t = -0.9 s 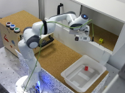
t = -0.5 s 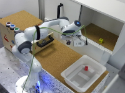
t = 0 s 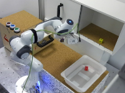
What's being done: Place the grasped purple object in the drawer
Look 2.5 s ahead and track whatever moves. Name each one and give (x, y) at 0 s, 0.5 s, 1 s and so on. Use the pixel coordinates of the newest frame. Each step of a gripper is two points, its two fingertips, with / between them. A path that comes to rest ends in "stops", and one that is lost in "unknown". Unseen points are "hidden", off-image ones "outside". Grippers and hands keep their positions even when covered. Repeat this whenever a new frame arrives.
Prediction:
purple cube: (62, 40) (53, 34) (48, 32) (42, 31) (40, 32) (40, 31)
gripper: (64, 38)/(62, 38) (56, 31)/(53, 32) (48, 30)/(46, 30) (44, 29)/(42, 30) (41, 29)/(39, 30) (41, 29)/(39, 30)

